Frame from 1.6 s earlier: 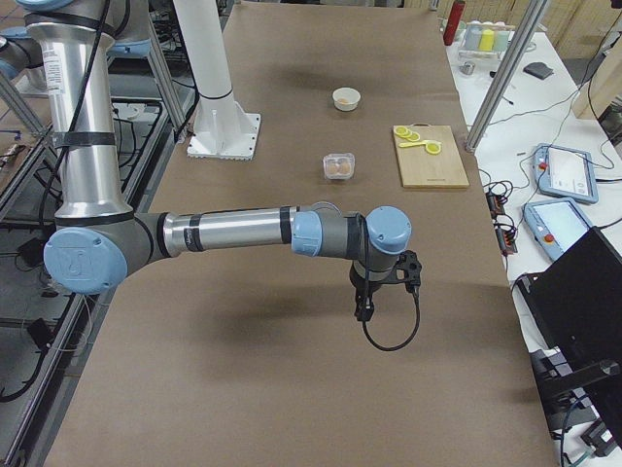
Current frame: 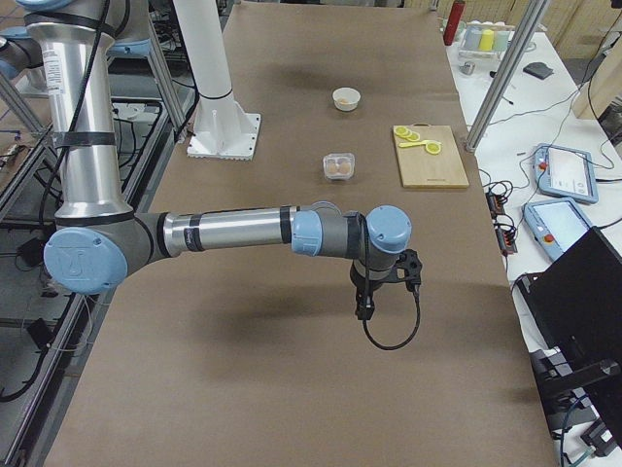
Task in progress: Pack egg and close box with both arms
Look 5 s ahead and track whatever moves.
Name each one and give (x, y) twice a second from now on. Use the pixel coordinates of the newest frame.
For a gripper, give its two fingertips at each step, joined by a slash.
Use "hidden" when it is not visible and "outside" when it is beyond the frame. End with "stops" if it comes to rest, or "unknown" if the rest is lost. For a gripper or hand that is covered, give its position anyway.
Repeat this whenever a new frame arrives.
robot's left gripper: outside outside outside outside outside/(368, 0) (377, 14)/(376, 22) (372, 40)/(373, 47) (358, 65)/(359, 73) (350, 79)/(348, 87) (347, 85)/(345, 94) (346, 90)/(343, 98)

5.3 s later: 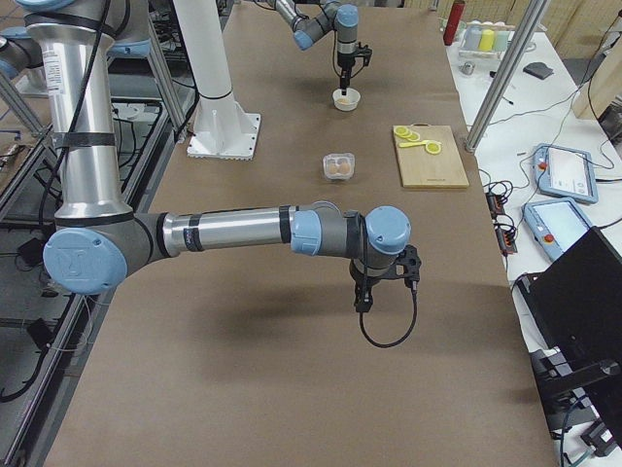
robot's left gripper: (346, 92)/(343, 101) (347, 95)/(343, 103) (345, 97)/(342, 105) stops

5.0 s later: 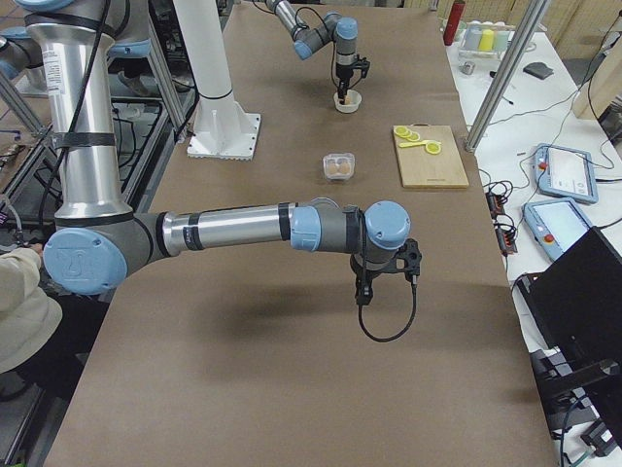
brown egg: (347, 101) (355, 87) (357, 92) (352, 111) (344, 132) (349, 140) (351, 146) (350, 148) (349, 150) (348, 154) (346, 158)
robot's left gripper: (344, 101)/(342, 107) (354, 86)/(352, 91) (355, 93)/(354, 97) (344, 126)/(342, 129) (343, 141)/(342, 145) (349, 150)/(348, 155) (348, 153)/(347, 158) (346, 155)/(344, 160) (346, 156)/(345, 161) (348, 156)/(346, 160) (348, 151)/(346, 159)

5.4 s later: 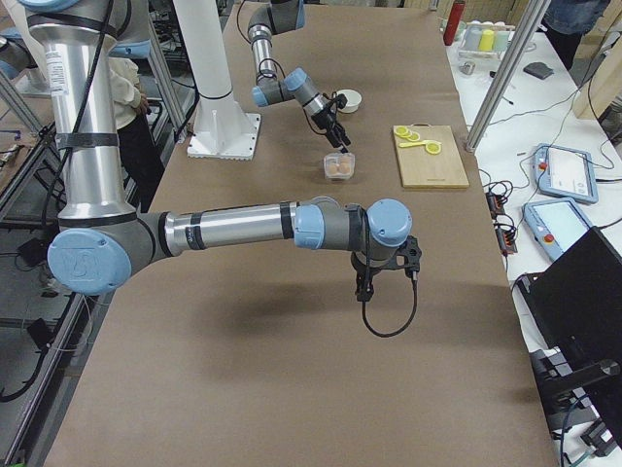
robot's left gripper: (350, 147)/(347, 155) (356, 124)/(351, 132) (366, 83)/(364, 91) (376, 47)/(376, 54) (381, 31)/(382, 37) (384, 24)/(386, 31) (385, 25)/(387, 31) (386, 24)/(389, 30) (389, 20)/(392, 26) stops
robot's right gripper: (360, 259)/(361, 292) (365, 250)/(366, 283) (366, 219)/(365, 251) (361, 199)/(359, 226) (351, 201)/(351, 208) (345, 186)/(345, 186) (344, 174)/(344, 174) (346, 175)/(346, 175) (346, 175)/(346, 175) (347, 160)/(347, 160) (341, 143)/(341, 143)

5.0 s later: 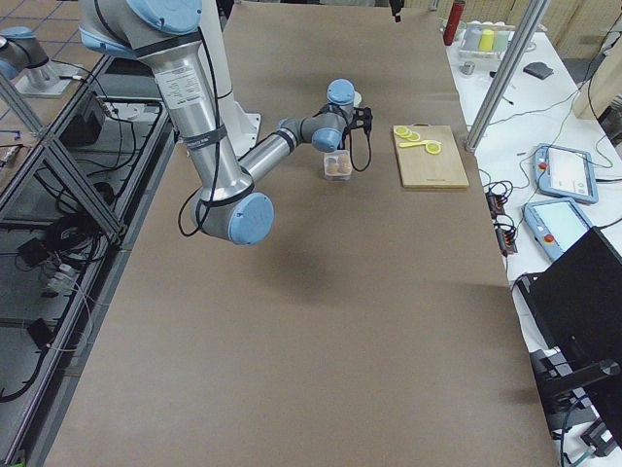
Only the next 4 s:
robot's left gripper: (393, 20)/(396, 26) (394, 14)/(396, 20) outside/(389, 5) outside outside stops
robot's right gripper: (341, 144)/(341, 144) (351, 131)/(351, 131) (374, 136)/(374, 150) (388, 199)/(395, 224) (382, 269)/(388, 302) (375, 291)/(379, 326) stops

